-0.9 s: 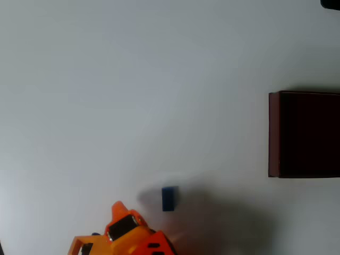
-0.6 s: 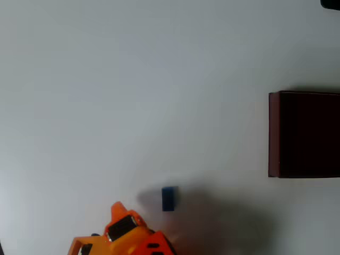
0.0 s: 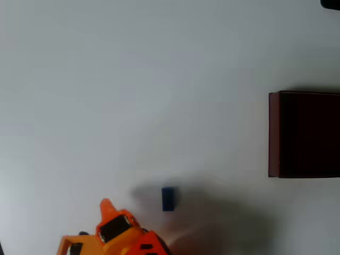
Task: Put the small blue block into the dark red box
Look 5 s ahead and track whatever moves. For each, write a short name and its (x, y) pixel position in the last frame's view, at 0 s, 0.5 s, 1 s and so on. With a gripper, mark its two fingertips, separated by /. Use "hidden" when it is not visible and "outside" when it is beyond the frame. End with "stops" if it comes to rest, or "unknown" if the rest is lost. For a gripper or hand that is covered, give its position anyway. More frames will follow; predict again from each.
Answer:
gripper: (105, 203)/(105, 203) (133, 196)/(155, 179) (150, 203)/(182, 203) (160, 205)/(191, 207) (154, 217)/(183, 218) (155, 206)/(184, 207) (155, 207)/(184, 209) (158, 202)/(164, 203) (187, 195)/(194, 194) (263, 155)/(269, 153) (294, 142)/(314, 135)

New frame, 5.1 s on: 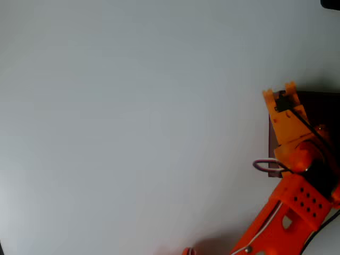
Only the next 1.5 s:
gripper: (295, 141)/(316, 133) (246, 148)/(256, 139) (141, 175)/(141, 175) (126, 203)/(126, 203)

